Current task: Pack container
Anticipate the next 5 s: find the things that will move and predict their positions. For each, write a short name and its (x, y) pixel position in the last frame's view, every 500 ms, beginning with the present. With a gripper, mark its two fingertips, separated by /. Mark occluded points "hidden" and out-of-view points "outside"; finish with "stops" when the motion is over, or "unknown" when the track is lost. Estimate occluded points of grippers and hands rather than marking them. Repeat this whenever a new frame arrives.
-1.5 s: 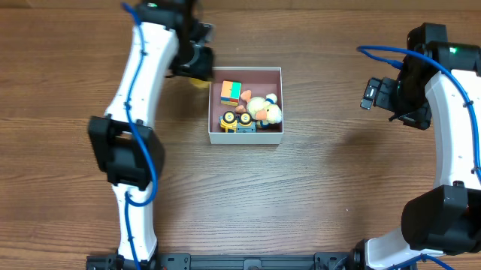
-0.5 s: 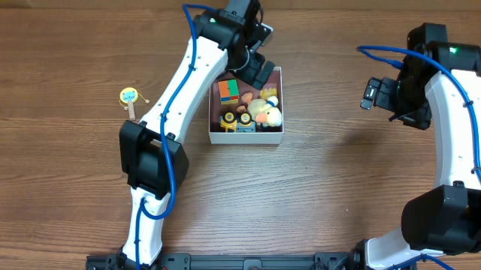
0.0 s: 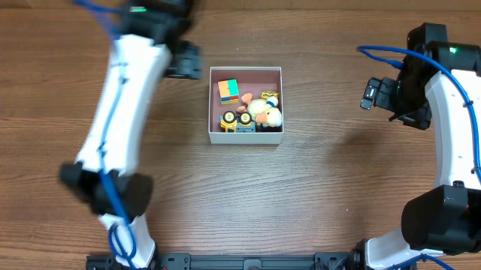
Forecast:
robot's left gripper: (143, 71)/(187, 72) (84, 105)/(123, 87) (104, 120)/(139, 104) (106, 114)/(139, 99) (114, 124)/(145, 110) (114, 121)/(145, 109) (114, 121)/(145, 109) (114, 122)/(146, 110) (117, 123)/(141, 115) (122, 119)/(137, 114) (124, 119)/(134, 115)

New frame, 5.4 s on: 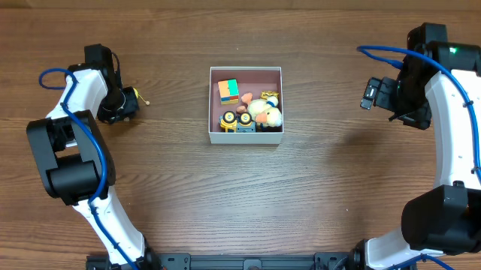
yellow rattle drum with wooden handle: (130, 100) (128, 100) (129, 81) (195, 29) (254, 87) (253, 92) stops
robot's left gripper: (125, 118)/(132, 116) (129, 116)/(134, 114) (131, 97)/(134, 96) (194, 56)/(199, 56) (237, 74)/(245, 75) (209, 77)/(247, 83) (141, 112)/(190, 117) (124, 192)/(168, 198) (125, 194)/(170, 201) (130, 151)/(175, 165) (138, 140)/(181, 157)

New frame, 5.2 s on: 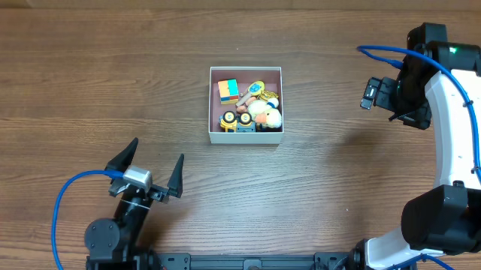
robot's right gripper: (365, 108)/(404, 121) (365, 108)/(404, 121) (365, 108)/(404, 121) (368, 102)/(408, 115) (401, 118)/(450, 134) (374, 132)/(417, 135) (362, 140)/(402, 140) (354, 142)/(392, 142) (349, 146)/(386, 146) stops

